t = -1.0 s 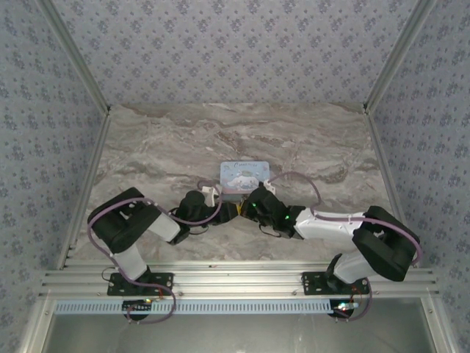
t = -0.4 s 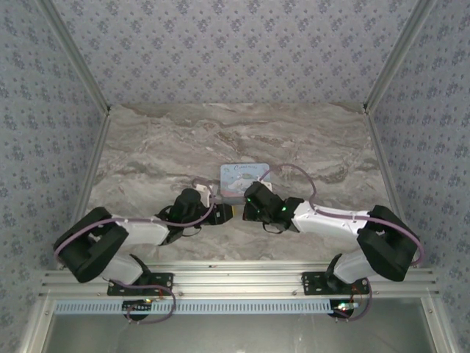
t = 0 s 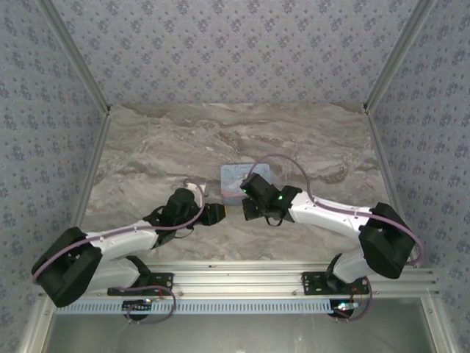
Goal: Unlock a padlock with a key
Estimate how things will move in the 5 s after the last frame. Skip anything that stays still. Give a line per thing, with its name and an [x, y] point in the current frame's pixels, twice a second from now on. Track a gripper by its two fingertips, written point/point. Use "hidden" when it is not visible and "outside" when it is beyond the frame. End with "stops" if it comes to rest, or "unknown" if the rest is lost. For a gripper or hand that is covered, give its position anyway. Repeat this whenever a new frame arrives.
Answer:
robot's left gripper: [217, 207]/[225, 206] [206, 206]/[215, 205] [202, 206]/[211, 205] [197, 208]/[206, 206] [195, 208]/[204, 207] [191, 209]/[200, 207] [159, 211]/[179, 202] [150, 220]/[171, 208] [152, 215]/[173, 205] [144, 174]/[172, 173] [127, 183]/[153, 178]
robot's right gripper: [247, 206]/[247, 206] [248, 208]/[248, 208] [248, 208]/[248, 208] [240, 210]/[240, 210] [234, 205]/[234, 205] [227, 196]/[227, 196] [190, 186]/[190, 186] [179, 174]/[185, 170] [178, 166]/[202, 152] [300, 164]/[329, 166] [328, 176]/[355, 181]

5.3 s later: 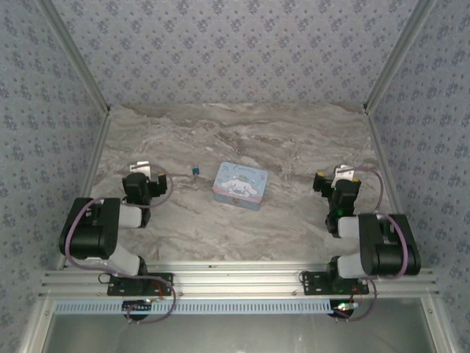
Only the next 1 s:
robot's right gripper: [322, 172]/[348, 175] [318, 163]/[344, 166] [318, 163]/[344, 166]

